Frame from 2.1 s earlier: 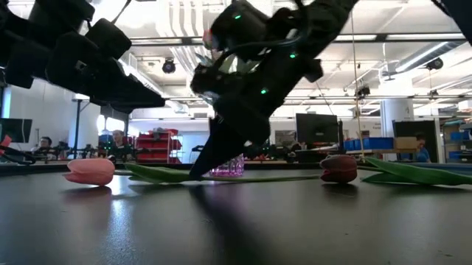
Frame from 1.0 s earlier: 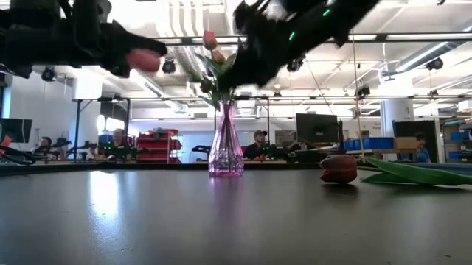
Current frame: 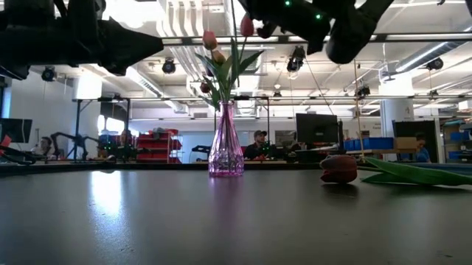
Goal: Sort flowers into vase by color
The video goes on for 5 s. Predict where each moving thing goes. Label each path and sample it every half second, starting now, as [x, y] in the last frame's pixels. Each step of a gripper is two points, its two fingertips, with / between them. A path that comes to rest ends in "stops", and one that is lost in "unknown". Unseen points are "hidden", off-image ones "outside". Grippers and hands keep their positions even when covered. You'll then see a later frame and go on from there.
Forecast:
pink tulip: [234, 15] [221, 18] [219, 26] [217, 63] [221, 64] [232, 52] [234, 56] [237, 55] [240, 54] [243, 53] [247, 52]
pink glass vase: [226, 145] [226, 145] [226, 145] [226, 145] [232, 145] [248, 145] [252, 145] [254, 145] [256, 145] [259, 145] [263, 145]
left gripper: [164, 46]/[162, 43] [164, 47]/[162, 45] [164, 47]/[162, 45] [164, 47]/[162, 45] [164, 49]/[162, 47] [164, 49]/[162, 47] [164, 49]/[162, 47] [164, 49]/[162, 47] [164, 49]/[162, 47] [166, 52]/[164, 50] [177, 68]/[175, 66]
right gripper: outside [214, 0]/[217, 0] [214, 15]/[217, 16] [206, 44]/[209, 44] [204, 41]/[207, 42] [213, 20]/[216, 21] [214, 39]/[217, 39] [215, 41]/[217, 41] stops

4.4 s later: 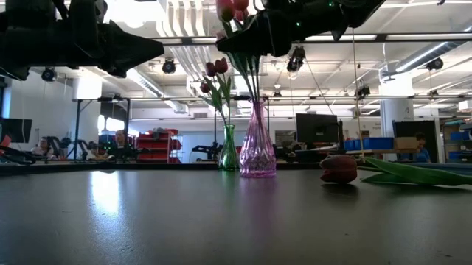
pink tulip: [242, 53] [246, 52] [251, 52] [251, 52] [251, 52] [251, 52] [244, 52] [236, 50] [231, 52] [239, 63] [238, 66]
pink glass vase: [258, 145] [263, 145] [267, 145] [267, 145] [267, 145] [267, 145] [257, 144] [246, 144] [238, 144] stops
left gripper: [164, 49]/[162, 47] [174, 65]/[173, 63] [185, 80]/[183, 78] [228, 102]/[225, 100] [263, 113]/[257, 112] [280, 108]/[273, 108] [266, 112]/[263, 110] [254, 112]/[251, 111] [245, 113]/[242, 112] stops
right gripper: [216, 46]/[218, 44] [216, 44]/[219, 43] [217, 43]/[219, 41] [217, 43]/[219, 41] [217, 43]/[219, 41] [217, 42]/[219, 40] [216, 41]/[218, 40] [214, 38]/[216, 37] [216, 39]/[219, 39] [225, 50]/[229, 53] [242, 48]/[246, 54]

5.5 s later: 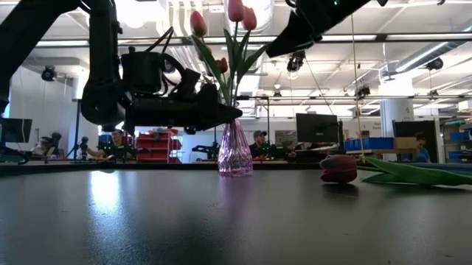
pink tulip: [235, 65] [245, 66] stops
dark red tulip: [395, 173] [395, 173] [395, 173] [395, 173] [395, 174] [395, 175] [395, 174] [397, 176] [373, 161] [331, 105] [292, 41]
left gripper: [243, 113]/[240, 112] [243, 120]/[240, 119] [219, 108]/[217, 107] [197, 116]/[196, 115] [184, 122]/[183, 120] [184, 122]/[182, 121] [185, 121]/[183, 120] stops
right gripper: [266, 52]/[269, 55] [274, 61]/[279, 63] [289, 57]/[292, 60] [341, 109]/[340, 108] [379, 154]/[374, 151] [386, 170]/[380, 165] [401, 169]/[394, 165] [412, 179]/[405, 175] [384, 155]/[380, 153] [334, 92]/[335, 90] [291, 33]/[293, 34]

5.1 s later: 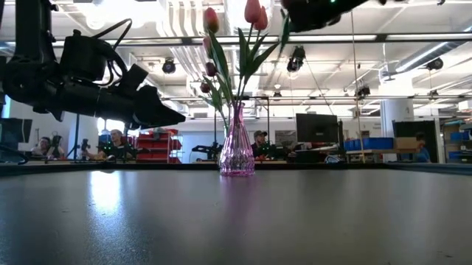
dark red tulip: [285, 28] [260, 50] [248, 44] [247, 46] [247, 52] [241, 69] [239, 79] [246, 87] [253, 96] stops
left gripper: [186, 119]/[184, 117] [185, 119]/[184, 117] [185, 119]/[184, 117] [185, 119]/[184, 117] [185, 119]/[184, 117] [185, 119]/[184, 117] [185, 119]/[184, 117] [182, 114]/[181, 112] [171, 106]/[170, 105] [169, 103]/[167, 102] [164, 104]/[163, 102]
right gripper: [282, 22]/[285, 24] [256, 35]/[258, 35] [245, 33]/[247, 33] [244, 37]/[246, 37] [245, 45]/[248, 45] [238, 67]/[240, 67] [231, 79]/[237, 80] [241, 63]/[248, 66] [269, 46]/[276, 47] [302, 71]/[307, 71] [328, 82]/[332, 82]

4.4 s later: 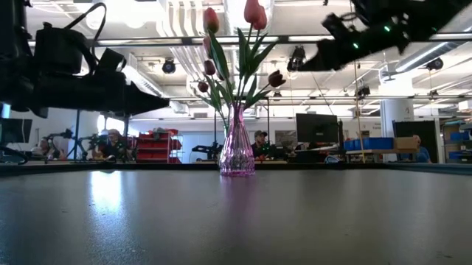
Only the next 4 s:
left gripper: [170, 103]/[168, 102] [165, 104]/[164, 102] [161, 105]/[159, 103] [147, 96]/[146, 94] [136, 88]/[134, 86] [133, 84]/[131, 82] [131, 84]/[129, 82] [132, 89]/[130, 88] [133, 96]/[131, 94]
right gripper: [296, 69]/[302, 69] [323, 80]/[327, 80] [349, 91]/[352, 91] [354, 83]/[357, 84] [359, 77]/[361, 79] stops

